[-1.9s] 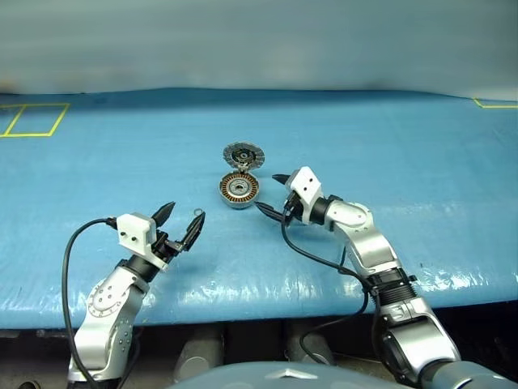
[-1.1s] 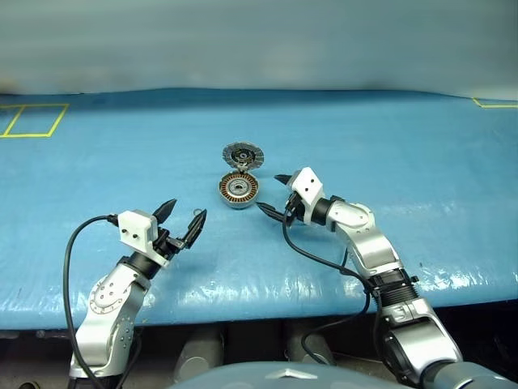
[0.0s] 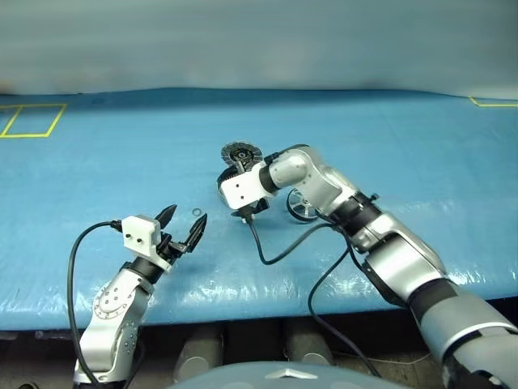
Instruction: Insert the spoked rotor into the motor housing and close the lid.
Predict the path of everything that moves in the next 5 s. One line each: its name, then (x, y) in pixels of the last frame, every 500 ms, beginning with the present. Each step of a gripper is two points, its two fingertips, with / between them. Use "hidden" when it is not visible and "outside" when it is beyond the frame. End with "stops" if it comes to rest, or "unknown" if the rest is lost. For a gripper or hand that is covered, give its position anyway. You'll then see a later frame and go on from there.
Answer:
motor housing with hinged lid: (239, 176) (239, 176) (239, 176) (239, 176) (241, 179) (246, 194) (246, 206) stops
left gripper: (176, 204)/(206, 214) (174, 209)/(204, 218) (171, 213)/(202, 221) (169, 217)/(200, 224) (170, 217)/(200, 223) (172, 214)/(203, 221) (175, 213)/(206, 221) (167, 216)/(197, 221) (165, 207)/(194, 211) (179, 206)/(205, 216) (195, 208)/(208, 215)
right gripper: (231, 214)/(218, 182) (238, 212)/(223, 183) (245, 210)/(229, 184) (250, 208)/(233, 185) (250, 207)/(239, 185) (253, 223)/(244, 203) (252, 239)/(242, 213) (240, 244)/(238, 210) (232, 251)/(235, 218) (236, 269)/(239, 238) (236, 272)/(238, 241)

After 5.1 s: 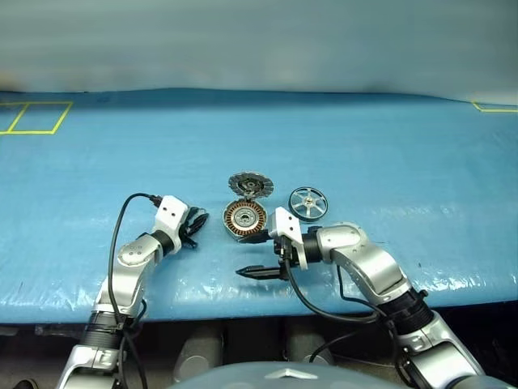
small metal washer: (197, 212) (198, 212) (214, 212) (232, 211) (241, 212) (244, 214) (241, 215) stops
left gripper: (198, 208)/(208, 214) (197, 210)/(204, 213) (212, 209)/(218, 214) (228, 207)/(234, 215) (238, 208)/(243, 216) (242, 210)/(247, 216) (240, 204)/(248, 219) (240, 203)/(242, 207) (237, 205)/(240, 209) stops
right gripper: (236, 271)/(238, 241) (238, 263)/(242, 234) (245, 263)/(249, 234) (250, 262)/(256, 233) (251, 260)/(259, 231) stops

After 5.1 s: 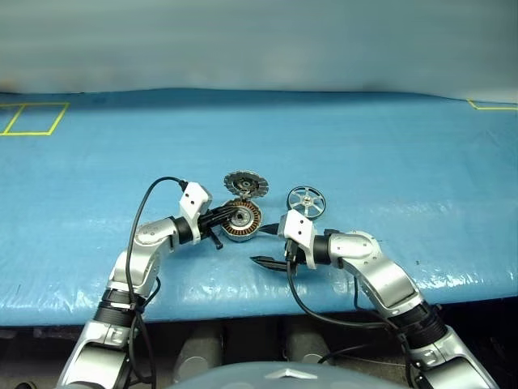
left gripper: (236, 207)/(238, 210) (238, 210)/(241, 213) (241, 209)/(244, 212) (241, 194)/(244, 198) (238, 209)/(241, 212) (231, 221)/(234, 223) (224, 233)/(227, 235) stops
right gripper: (249, 258)/(257, 229) (249, 257)/(257, 229) (249, 257)/(257, 229) (249, 257)/(257, 229) (257, 242)/(267, 215) (267, 224)/(280, 198) (278, 205)/(292, 181) (290, 202)/(308, 180) (296, 204)/(314, 183) (297, 213)/(316, 195) (295, 218)/(316, 203)

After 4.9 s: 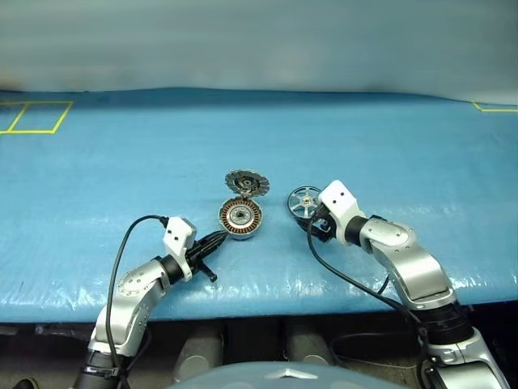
spoked rotor: (307, 203) (310, 204) (310, 203) (310, 203) (308, 203) (310, 203) (310, 203) (298, 207) (277, 217) (254, 219) (248, 211)
right gripper: (295, 219)/(316, 203) (296, 216)/(316, 203) (296, 214)/(316, 201) (296, 208)/(316, 199) (295, 206)/(314, 199) (302, 207)/(314, 201) (308, 209)/(314, 204) (295, 214)/(302, 208) (277, 227)/(283, 218) (255, 229)/(261, 219) (250, 222)/(256, 211)

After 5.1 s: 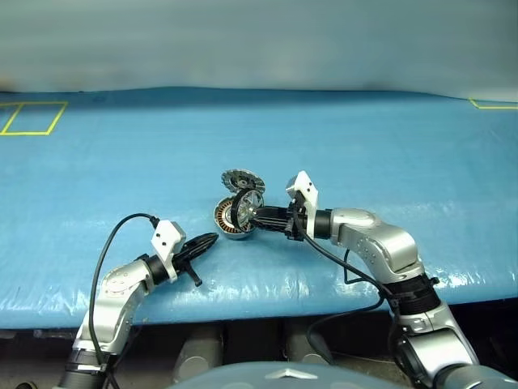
spoked rotor: (247, 210) (241, 212) (237, 211) (232, 209) (230, 208) (230, 208) (229, 208) (228, 209) (229, 208) (231, 205) (232, 213)
right gripper: (249, 220)/(255, 210) (243, 222)/(249, 211) (240, 222)/(247, 208) (237, 220)/(246, 201) (234, 216)/(244, 197) (229, 207)/(241, 194) (230, 205)/(238, 196) (228, 206)/(234, 199) (226, 207)/(232, 199) (230, 201)/(236, 195) (230, 210)/(235, 203)

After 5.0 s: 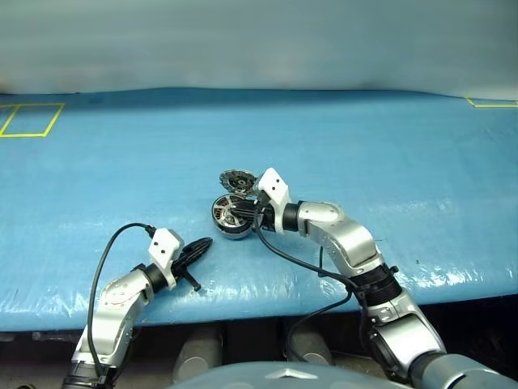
motor housing with hinged lid: (237, 205) (237, 205) (237, 205) (237, 205) (237, 205) (235, 210) (233, 215) stops
right gripper: (230, 210)/(235, 203) (231, 210)/(236, 203) (230, 213)/(235, 201) (234, 214)/(241, 198) (257, 205)/(259, 203) (245, 196)/(247, 193) (236, 199)/(238, 195) (230, 206)/(236, 197) (224, 214)/(234, 199) (221, 218)/(232, 200) (220, 222)/(236, 197)

